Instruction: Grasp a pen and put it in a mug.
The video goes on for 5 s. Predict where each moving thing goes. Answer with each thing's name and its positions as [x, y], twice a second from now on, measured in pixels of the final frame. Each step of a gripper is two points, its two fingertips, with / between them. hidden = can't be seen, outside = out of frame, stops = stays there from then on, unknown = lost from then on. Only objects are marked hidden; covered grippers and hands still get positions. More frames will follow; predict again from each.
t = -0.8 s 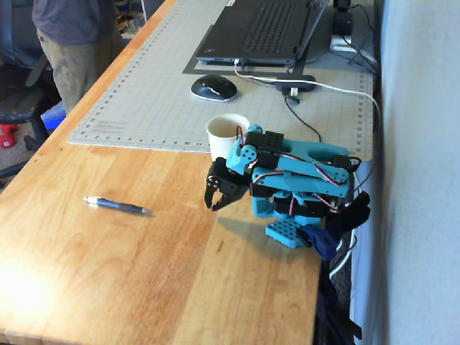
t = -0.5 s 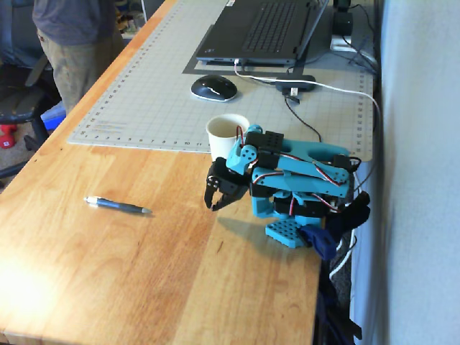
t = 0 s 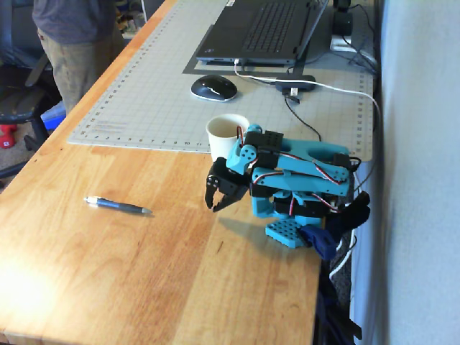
blue and silver pen: [118, 206] [118, 206] [118, 206] [118, 206] [117, 206] [117, 207] [108, 193] [88, 154] [93, 110] [136, 78] [187, 67]
gripper: [211, 212]/[211, 211] [195, 192]/[195, 192] [154, 182]/[159, 168] [130, 188]/[144, 174] [117, 205]/[132, 190] [119, 211]/[125, 205] [119, 211]/[122, 208] [93, 162]/[95, 158] [97, 109]/[95, 103] [144, 65]/[140, 64] [190, 45]/[186, 49]

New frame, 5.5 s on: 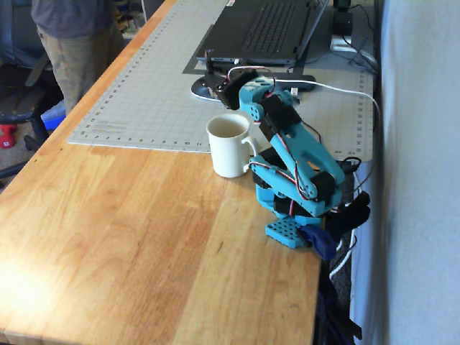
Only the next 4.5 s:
blue and silver pen: [211, 77] [221, 106] [220, 102] [218, 112] [220, 132] hidden [219, 137] stops
gripper: [209, 66]/[205, 70] [218, 97]/[214, 101] [223, 110]/[220, 113] [215, 82]/[209, 87] [212, 83]/[206, 88] [182, 115]/[178, 113] [184, 165]/[181, 163] [206, 186]/[203, 184] [206, 195]/[203, 193] [207, 197]/[204, 195]

